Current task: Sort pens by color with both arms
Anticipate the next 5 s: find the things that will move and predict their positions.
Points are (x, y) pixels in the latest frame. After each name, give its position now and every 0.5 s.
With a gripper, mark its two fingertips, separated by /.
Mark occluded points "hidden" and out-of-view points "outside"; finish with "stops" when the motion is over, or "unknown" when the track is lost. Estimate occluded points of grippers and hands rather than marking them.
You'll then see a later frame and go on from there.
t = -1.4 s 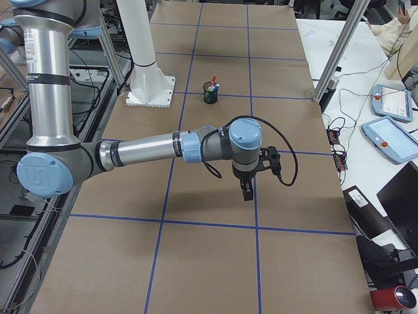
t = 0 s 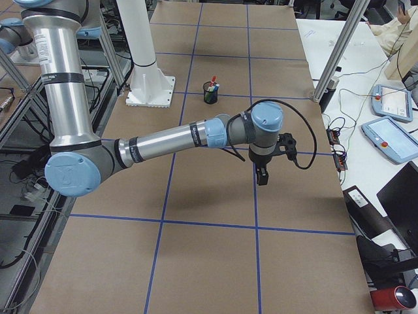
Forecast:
robot's right gripper: (255, 161)/(259, 183) (266, 128)/(271, 146) (265, 110)/(271, 125) (254, 92)/(262, 106) (242, 81)/(252, 92) (231, 74)/(243, 82) (229, 69)/(241, 76) (225, 73)/(236, 80) (220, 76)/(230, 83) (218, 80)/(227, 86) (218, 82)/(225, 86)

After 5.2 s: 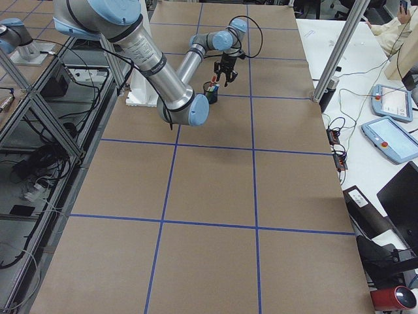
blue pen: (213, 93) (213, 93) (213, 93) (213, 93) (213, 93) (213, 92) (212, 92) (212, 91) (212, 89) (212, 87) (218, 84)
robot's right gripper: (217, 82)/(225, 87) (216, 84)/(222, 88) (214, 84)/(220, 89) (214, 85)/(219, 88) (214, 85)/(219, 88) (214, 86)/(218, 89) (213, 86)/(217, 88) (213, 86)/(216, 88) (213, 86)/(216, 88) (213, 84)/(215, 86) (214, 78)/(216, 80)

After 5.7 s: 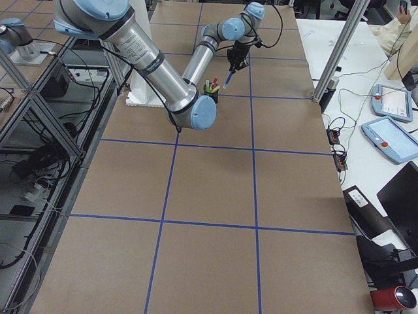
blue pen: (229, 79) (239, 83) (248, 86) (256, 91) (264, 95) (261, 99) (255, 103) (248, 110) (246, 114) stops
robot's left gripper: outside outside outside outside outside outside outside outside outside (248, 8)/(246, 11) (244, 27)/(243, 30)
robot's right gripper: (231, 71)/(233, 73) (237, 73)/(239, 75) (253, 78)/(254, 80) (270, 81)/(271, 83) (266, 88)/(268, 90) (261, 91)/(263, 93) (258, 90)/(262, 95) (251, 83)/(258, 93) (247, 82)/(253, 93) (254, 88)/(261, 100) (257, 94)/(263, 108)

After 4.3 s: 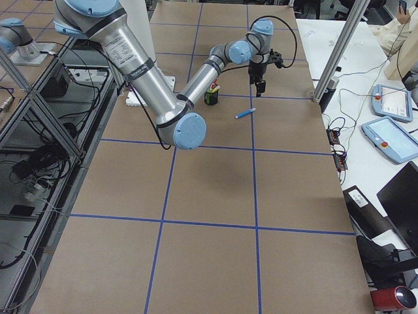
robot's left gripper: (247, 1)/(246, 4) (246, 19)/(246, 21) (239, 40)/(238, 43) (232, 56)/(231, 60) (220, 66)/(217, 71) (217, 74)/(214, 79) (218, 78)/(216, 82) (218, 79)/(216, 82) stops
robot's right gripper: (252, 85)/(258, 97) (256, 92)/(262, 105) stops

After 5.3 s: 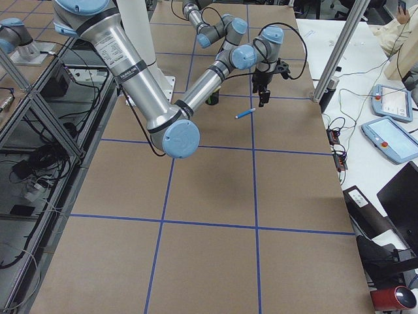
red and white marker: hidden hidden hidden hidden hidden hidden (250, 79) (251, 83) (253, 89) (247, 95) (241, 100)
robot's left gripper: (215, 81)/(214, 82) (214, 81)/(213, 82) (212, 77)/(211, 77) (219, 69)/(219, 70) (227, 58)/(226, 58) (235, 56)/(235, 56) (245, 64)/(245, 65) (249, 75)/(250, 77) (253, 79)/(254, 80) (252, 84)/(252, 85) (248, 87)/(248, 88)

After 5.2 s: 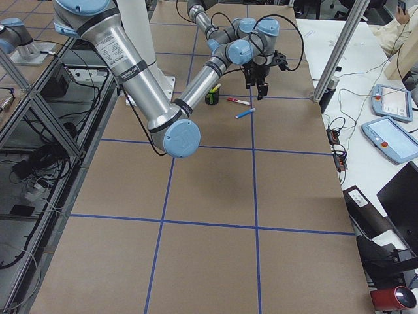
robot's left gripper: (247, 86)/(248, 89) (248, 81)/(248, 84) (250, 65)/(250, 68) (249, 52)/(248, 54) (248, 46)/(247, 49) (251, 43)/(250, 45) (254, 35)/(253, 37) (256, 32)/(254, 34) stops
robot's right gripper: (253, 86)/(259, 99) (253, 84)/(259, 97) (249, 75)/(252, 87) (243, 69)/(242, 81) (235, 64)/(231, 75) (231, 64)/(223, 74) (225, 70)/(214, 77) (217, 75)/(205, 79) (214, 78)/(203, 82) (214, 80)/(204, 84) (212, 82)/(203, 85)

